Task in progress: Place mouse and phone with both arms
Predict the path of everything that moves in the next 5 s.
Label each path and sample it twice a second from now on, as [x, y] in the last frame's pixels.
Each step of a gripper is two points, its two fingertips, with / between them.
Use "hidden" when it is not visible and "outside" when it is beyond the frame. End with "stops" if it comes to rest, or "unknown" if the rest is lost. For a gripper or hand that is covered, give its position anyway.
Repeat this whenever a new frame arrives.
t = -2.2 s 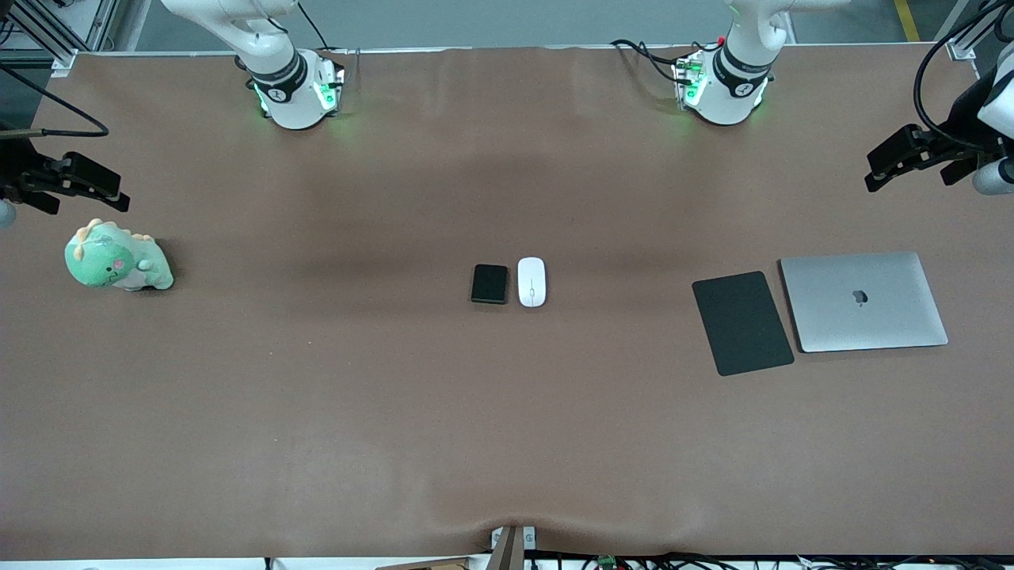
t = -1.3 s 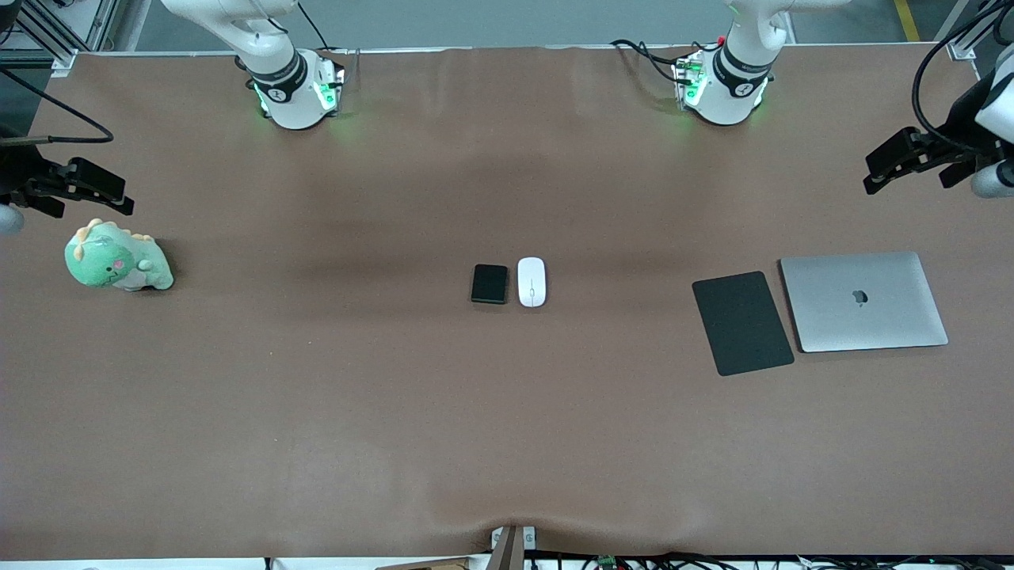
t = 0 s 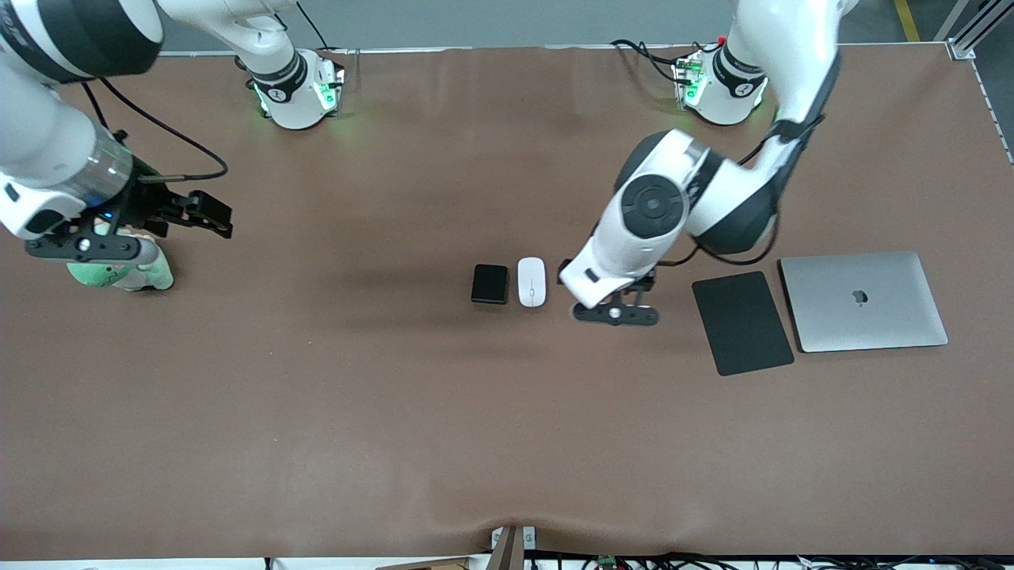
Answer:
white computer mouse: [532, 282] hidden hidden hidden hidden hidden hidden [761, 319] [781, 315] [771, 315] [761, 323]
robot's left gripper: [574, 285]/[624, 289] [530, 284]/[573, 288] [517, 289]/[553, 290] [512, 284]/[546, 284] [516, 281]/[542, 281] [543, 291]/[570, 289] [665, 332]/[695, 327] [753, 325]/[783, 320] [771, 320]/[799, 314] [762, 320]/[789, 316] [747, 327]/[773, 324]
robot's right gripper: [169, 232]/[228, 232] [229, 261]/[280, 261] [284, 279]/[333, 274] [321, 279]/[366, 272] [355, 281]/[399, 279] [379, 289]/[423, 286] [425, 290]/[468, 291] [454, 296]/[496, 296] [462, 294]/[503, 297] stops

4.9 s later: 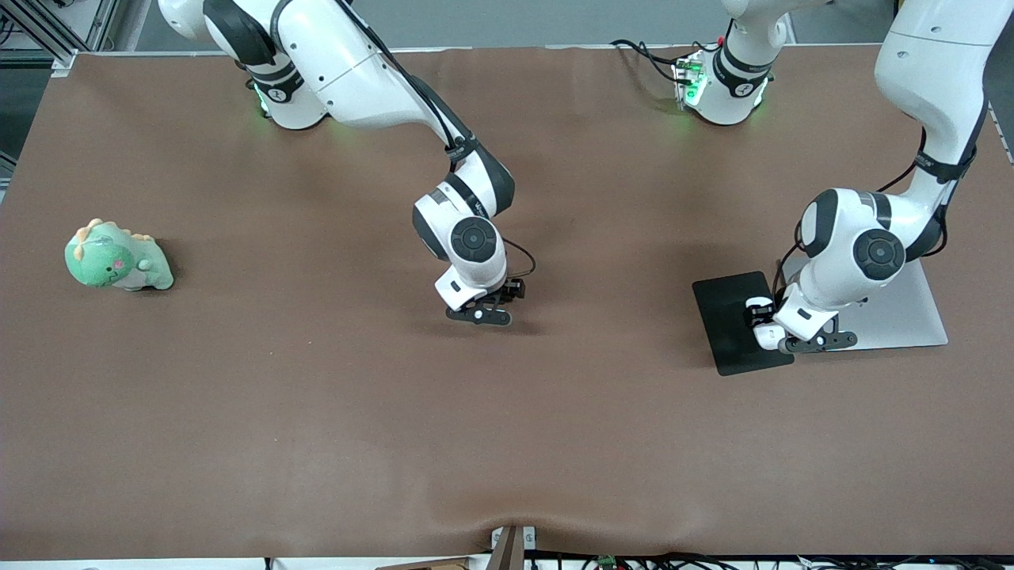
small black phone: hidden [489, 288] [394, 298] [235, 300] [201, 315] [195, 305] [193, 295] stops
robot's left gripper: [751, 326]/[778, 322] [740, 329]/[766, 326] [739, 330]/[765, 328] [730, 341]/[772, 339] [783, 334]/[835, 329] [852, 288]/[913, 277] [878, 244]/[947, 235] [879, 233]/[951, 230] [868, 215]/[938, 212] [874, 215]/[944, 211] [880, 218]/[949, 213]
robot's right gripper: [470, 292]/[509, 296] [470, 301]/[502, 306] [362, 308]/[400, 317] [204, 312]/[240, 319] [181, 329]/[216, 330] [176, 318]/[209, 319] [175, 305]/[206, 306] [171, 307]/[209, 308] [185, 314]/[227, 313] [164, 277]/[214, 277] [65, 244]/[126, 248]

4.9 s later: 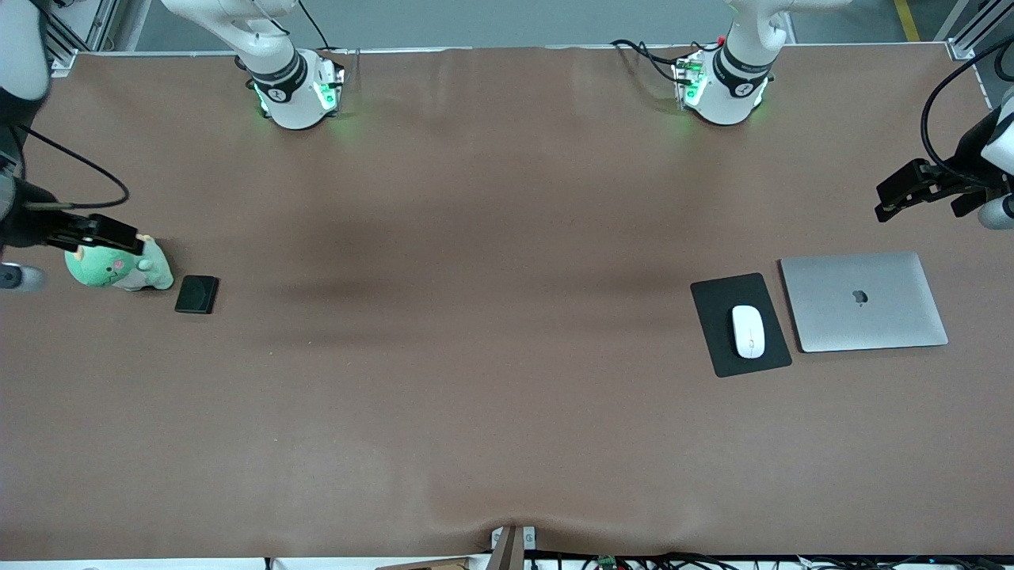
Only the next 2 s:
robot's left gripper: [881, 217]/[951, 212] [870, 222]/[937, 219] [862, 224]/[929, 221] [868, 216]/[935, 212] [870, 211]/[937, 207]
robot's right gripper: [80, 247]/[139, 249] [59, 224]/[122, 228] [64, 203]/[127, 207] stops

